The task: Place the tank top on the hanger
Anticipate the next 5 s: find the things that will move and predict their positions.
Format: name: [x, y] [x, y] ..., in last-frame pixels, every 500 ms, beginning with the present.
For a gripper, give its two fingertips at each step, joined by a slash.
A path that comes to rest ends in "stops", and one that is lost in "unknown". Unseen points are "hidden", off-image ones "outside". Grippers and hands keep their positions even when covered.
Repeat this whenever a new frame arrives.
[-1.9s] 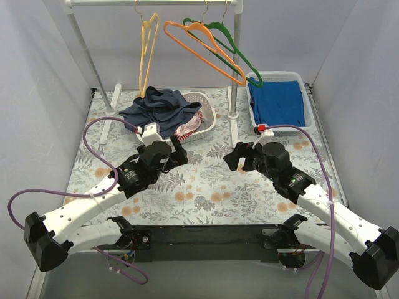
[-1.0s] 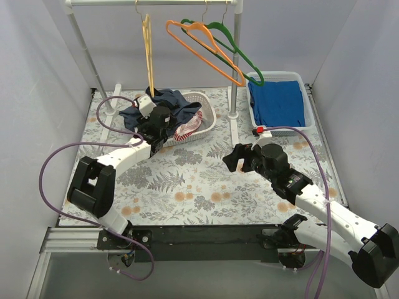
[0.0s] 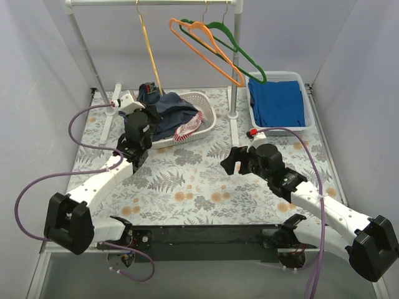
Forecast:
navy tank top: [161, 112] [155, 113] [121, 101] [152, 126] [167, 152] [171, 161] [171, 161] [171, 161] [171, 160] [171, 153] [173, 107]
robot's left gripper: [153, 105]/[154, 105] [136, 103]/[137, 102] [103, 43]/[104, 43] [148, 51]/[149, 51] [216, 175]/[222, 177] [191, 167]/[197, 166] [176, 177]/[184, 176] [174, 173]/[185, 171] [175, 177]/[182, 176] [176, 140]/[177, 140] [116, 59]/[117, 58]
robot's right gripper: [222, 162]/[238, 158] [221, 164]/[237, 160] [217, 153]/[234, 149] [221, 147]/[238, 142] [230, 155]/[248, 151] [229, 170]/[243, 167] [231, 191]/[243, 191] [230, 198]/[240, 198] [231, 198]/[238, 198] [235, 161]/[235, 161] [249, 73]/[249, 73]

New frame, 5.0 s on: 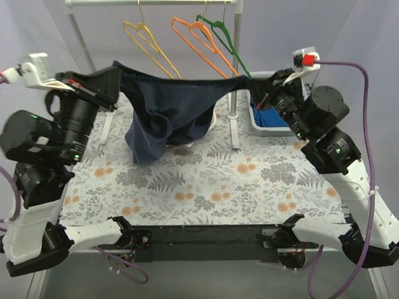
navy tank top: [171, 107] [188, 105] [194, 114] [199, 145] [199, 161] [199, 174] stops
robot's left gripper: [120, 65]/[122, 65] [122, 35]/[124, 35] [122, 42]/[124, 42] [144, 74]/[146, 74] [179, 164]/[180, 164] [167, 153]/[169, 153] [162, 156]/[164, 156] [153, 143]/[170, 139] [151, 60]/[169, 51] [148, 48]/[165, 43] [141, 48]/[154, 44]
robot's right gripper: [248, 78]/[248, 78] [271, 29]/[271, 29] [259, 25]/[259, 25] [255, 76]/[255, 76] [232, 175]/[232, 175] [223, 154]/[223, 154] [210, 175]/[217, 168] [216, 163]/[229, 156] [211, 172]/[221, 165] [212, 177]/[222, 170] [209, 177]/[219, 170]

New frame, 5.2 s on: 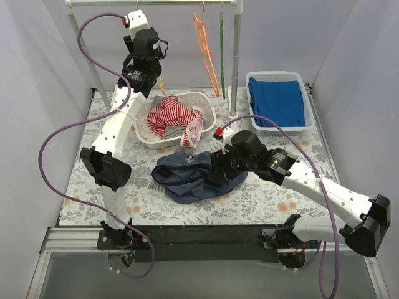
yellow hanger: [147, 50] [143, 51] [141, 45] [139, 54] [148, 102] [159, 140] [168, 163] [170, 173] [171, 176] [172, 178] [181, 175]
robot's left gripper: [140, 50]/[151, 46] [144, 52]/[147, 51] [142, 44]/[144, 43] [138, 52]/[140, 52] [141, 102]/[143, 102] [150, 153]/[152, 153] [160, 168]/[161, 169] [161, 175]/[163, 176] [163, 178]/[164, 180] [165, 178]/[167, 180] [174, 177]/[175, 178]
robot's right gripper: [209, 177]/[219, 170] [209, 178]/[218, 171] [209, 177]/[219, 170] [211, 173]/[222, 166] [218, 170]/[230, 163] [221, 186]/[229, 182] [216, 179]/[223, 176] [224, 172]/[224, 172] [223, 160]/[223, 160] [226, 155]/[226, 155] [222, 151]/[222, 151]

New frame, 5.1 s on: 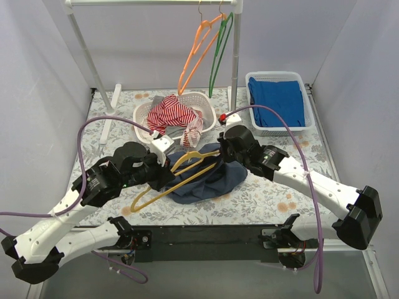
navy tank top: [201, 175] [201, 175] [201, 174] [201, 174] [201, 174] [203, 175] [205, 176] [208, 177] stops
yellow hanger: [182, 174] [185, 172] [183, 171] [183, 170] [189, 168] [199, 169] [208, 171] [216, 174] [219, 176] stops
robot's left gripper: [175, 176]/[176, 178] [175, 172]/[176, 173] [171, 170]/[173, 171] [170, 170]/[171, 172] [180, 168]/[181, 169] [193, 170]/[194, 171] [203, 173]/[204, 174] [209, 178]/[210, 179] [211, 179]/[212, 180] [211, 178]/[213, 181] [202, 172]/[212, 176]
robot's right gripper: [220, 150]/[220, 150] [221, 151]/[221, 151] [221, 149]/[221, 149] [218, 147]/[218, 147] [211, 144]/[211, 144] [220, 148]/[220, 148] [228, 157]/[235, 154] [215, 155]/[225, 149] [218, 155]/[223, 153] [221, 155]/[221, 155] [223, 156]/[223, 156]

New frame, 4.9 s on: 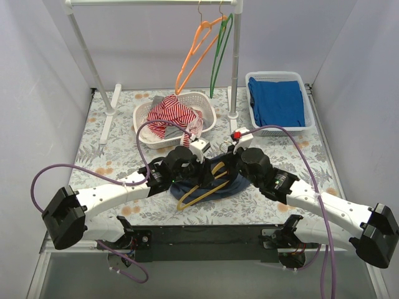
navy tank top: [210, 177] [209, 176] [208, 176] [208, 176] [208, 176] [208, 176] [208, 174] [209, 172] [210, 171] [212, 169] [209, 166]
yellow hanger: [221, 176] [221, 176] [223, 173] [223, 171] [223, 171] [223, 169] [224, 164] [225, 159] [226, 154] [228, 150] [219, 145]
robot's left gripper: [206, 174]/[214, 178] [185, 167]/[197, 167] [165, 178]/[173, 175] [169, 174]/[176, 170] [169, 172]/[178, 168] [173, 174]/[179, 172] [172, 172]/[173, 171] [172, 173]/[173, 172] [179, 156]/[180, 156] [185, 151]/[187, 150] [187, 147]/[192, 145]
robot's right gripper: [222, 156]/[222, 156] [224, 155]/[224, 155] [226, 152]/[226, 152] [226, 150]/[226, 150] [227, 150]/[227, 150] [227, 149]/[227, 149] [233, 142]/[233, 142] [236, 140]/[236, 140] [233, 135]/[233, 135] [231, 127]/[231, 127] [216, 123]/[216, 123]

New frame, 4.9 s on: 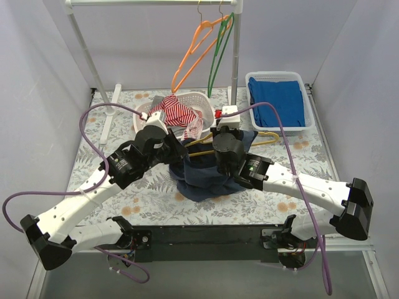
navy tank top: [210, 167] [207, 164] [212, 155] [224, 160] [217, 184] [217, 183] [217, 183] [216, 183] [216, 180] [211, 175] [186, 165]
yellow hanger: [223, 145] [211, 140] [211, 115] [237, 123] [213, 157] [212, 156] [211, 156] [204, 158] [199, 158] [188, 155] [152, 140]
robot's left gripper: [186, 150]/[188, 150] [183, 137]/[196, 135] [151, 103]/[167, 104] [153, 91]/[170, 96] [185, 143]/[196, 152] [190, 160]/[198, 168] [193, 169]/[195, 171] [187, 167]/[189, 168] [182, 168]/[184, 169] [170, 164]/[172, 165] [134, 150]/[137, 150]
robot's right gripper: [224, 123]/[224, 123] [210, 124]/[210, 124] [214, 81]/[214, 81] [248, 94]/[248, 94] [222, 124]/[222, 124] [219, 124]/[219, 124] [216, 125]/[216, 125] [209, 134]/[220, 128] [225, 153]/[236, 147] [227, 143]/[240, 137] [221, 140]/[235, 135]

